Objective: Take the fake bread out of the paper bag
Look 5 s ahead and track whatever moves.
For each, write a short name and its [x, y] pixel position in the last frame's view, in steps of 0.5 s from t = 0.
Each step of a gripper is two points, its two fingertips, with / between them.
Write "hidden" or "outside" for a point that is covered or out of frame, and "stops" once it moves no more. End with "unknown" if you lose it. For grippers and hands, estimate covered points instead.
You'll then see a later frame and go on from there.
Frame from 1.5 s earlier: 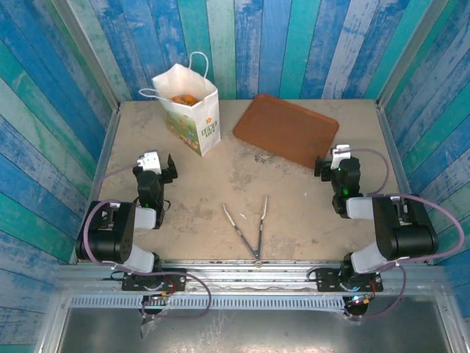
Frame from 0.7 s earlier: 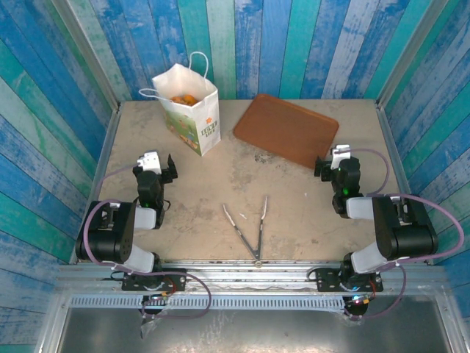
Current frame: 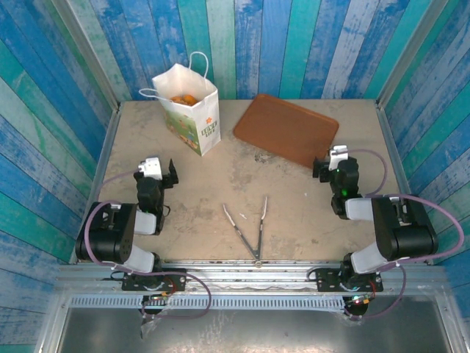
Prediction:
metal tongs: [250, 227] [250, 227] [250, 227] [250, 227] [250, 227] [250, 227] [264, 220] [295, 207] [298, 204] [300, 205] [313, 205]
robot's left gripper: [146, 163]/[170, 160] [134, 162]/[158, 154] [142, 170]/[157, 156] [148, 174]/[162, 161] [147, 176]/[163, 163] stops
robot's right gripper: [317, 158]/[343, 156] [319, 146]/[347, 144] [279, 178]/[297, 174] [243, 233]/[263, 219] [241, 244]/[264, 230] [244, 244]/[269, 232] [253, 238]/[274, 231] [297, 224]/[316, 227] [316, 218]/[333, 225] [306, 209]/[317, 211] [324, 213]/[329, 215]

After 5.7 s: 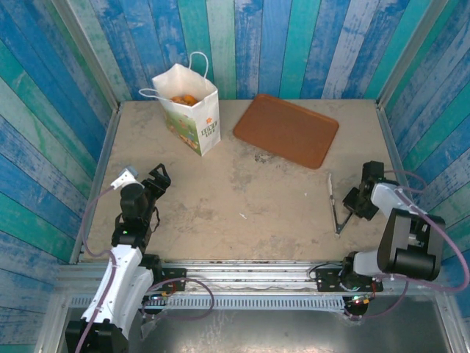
metal tongs: [344, 204] [347, 200] [350, 197] stops
brown tray: [286, 131] [286, 131] [286, 131] [286, 133] [283, 144] [279, 156] [277, 165] stops
robot's left gripper: [147, 180]/[162, 166] [147, 180]/[162, 166] [151, 179]/[166, 165] [146, 164]/[163, 150] [152, 172]/[168, 157] [149, 176]/[167, 160] [148, 164]/[167, 150] [150, 162]/[169, 148] [154, 139]/[168, 127] [147, 104]/[150, 90] [151, 95]/[151, 85]
robot's right gripper: [352, 210]/[355, 212] [360, 193]/[366, 197] [321, 160]/[339, 167] [275, 141]/[291, 144] [267, 141]/[282, 143] [261, 163]/[277, 161] [271, 194]/[285, 188] [269, 187]/[285, 181] [265, 176]/[283, 173] [237, 146]/[254, 145] [215, 103]/[229, 105]

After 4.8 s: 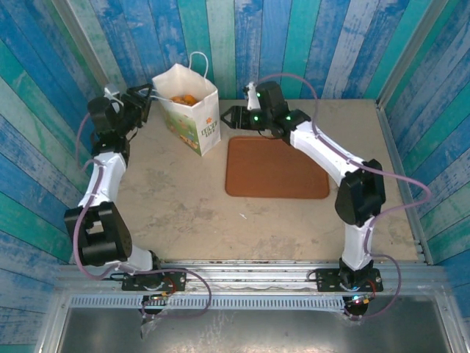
printed white paper bag: [189, 110] [189, 110] [179, 120] [170, 131] [163, 144] [159, 154] [158, 158] [157, 160] [155, 160] [152, 155] [157, 156]
orange twisted bread: [189, 101] [189, 101] [176, 113] [166, 126] [159, 140] [156, 149] [155, 152] [154, 153] [153, 153] [151, 144] [161, 147]
ridged golden bread: [181, 104] [181, 104] [170, 117] [161, 132] [155, 147] [151, 158] [149, 161] [149, 162] [148, 160] [149, 147] [165, 150]
robot's left gripper: [150, 98]/[151, 86] [154, 91]/[154, 90] [153, 105]/[153, 105] [144, 130]/[144, 130] [140, 146]/[140, 146] [121, 155]/[121, 154] [107, 151]/[107, 151] [109, 145]/[109, 145] [112, 142]/[112, 142] [110, 101]/[111, 101] [151, 100]/[151, 100]
robot's right gripper: [222, 118]/[237, 119] [211, 95]/[224, 99] [216, 103]/[230, 105] [216, 107]/[230, 106] [190, 116]/[203, 110] [180, 125]/[192, 120] [171, 129]/[182, 125] [161, 125]/[172, 121] [171, 112]/[171, 112] [190, 124]/[190, 124] [206, 158]/[206, 158]

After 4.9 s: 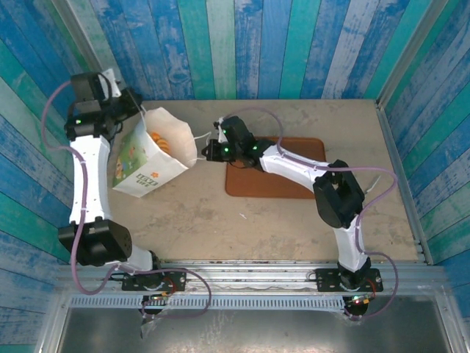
printed white paper bag: [154, 154] [171, 165] [174, 168] stops
orange twisted bread: [155, 143] [187, 165] [189, 171] [188, 171] hidden hidden hidden hidden hidden hidden hidden
ridged golden bread: [159, 146] [189, 166] [192, 171] [191, 171] hidden hidden hidden hidden hidden hidden hidden
robot's left gripper: [141, 97]/[141, 97] [179, 122]/[179, 122] [181, 142]/[181, 142] [182, 140]/[182, 140] [190, 146]/[190, 146] [197, 145]/[197, 145] [198, 139]/[201, 138] [201, 142]/[201, 142] [199, 137]/[199, 137] stops
robot's right gripper: [203, 152]/[203, 152] [214, 177]/[214, 177] [216, 184]/[216, 184] [215, 185]/[216, 185] [228, 182]/[236, 182] [248, 172]/[261, 172] [267, 168]/[282, 169] [312, 164]/[335, 172] [345, 187]/[369, 203] [339, 198]/[364, 211] [335, 196]/[352, 205]

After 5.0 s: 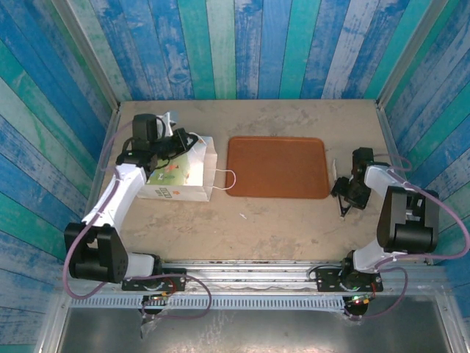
metal tongs: [348, 188] [352, 180] [352, 180] [352, 180] [352, 180] [357, 171] [351, 158] [298, 158] [248, 185] [231, 204] [223, 202]
printed white paper bag: [175, 169] [175, 169] [175, 169] [175, 169] [175, 169] [175, 168] [175, 168] [176, 170] [174, 178] stops
orange twisted bread: hidden hidden hidden hidden hidden hidden hidden [188, 174] [183, 184] stops
ridged golden bread: hidden hidden hidden hidden hidden hidden hidden [190, 174] [183, 183] stops
robot's left gripper: [197, 138]/[197, 138] [197, 142]/[197, 142] [198, 141]/[198, 141] [198, 142]/[198, 142] [197, 141]/[197, 141] [196, 139]/[196, 139] [196, 139]/[196, 139] [191, 142]/[191, 142] [175, 149]/[175, 148] stops
robot's right gripper: [335, 196]/[352, 205] [340, 187]/[356, 195] [338, 184]/[361, 192] [339, 186]/[360, 192] [342, 186]/[359, 192] [347, 179]/[361, 184] [347, 164]/[360, 169] [295, 163]/[306, 163] [247, 201]/[255, 194] [232, 216]/[240, 209] [224, 215]/[232, 209]

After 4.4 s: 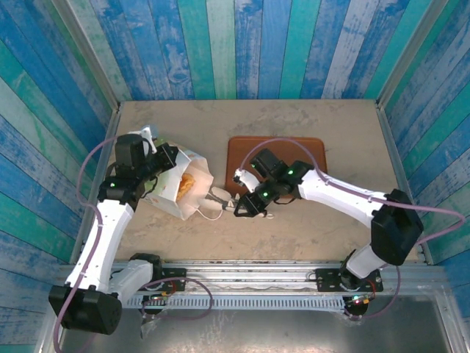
metal tongs: [232, 204] [225, 203] [217, 202] [211, 201] [210, 197] [208, 194] [203, 195] [204, 195] [209, 195] [206, 196] [212, 196]
orange twisted bread: [182, 185] [182, 185] [182, 184] [182, 184] [183, 183] [183, 182] [182, 181] [184, 181] [188, 181] [187, 183] [193, 182]
robot's right gripper: [236, 214]/[243, 207] [225, 216]/[233, 210] [219, 213]/[228, 208] [216, 212]/[225, 208] [216, 210]/[226, 206] [212, 204]/[223, 201] [200, 207]/[210, 206] [200, 206]/[205, 206] [215, 206]/[220, 205] [203, 207]/[213, 206] [211, 206]/[216, 205]

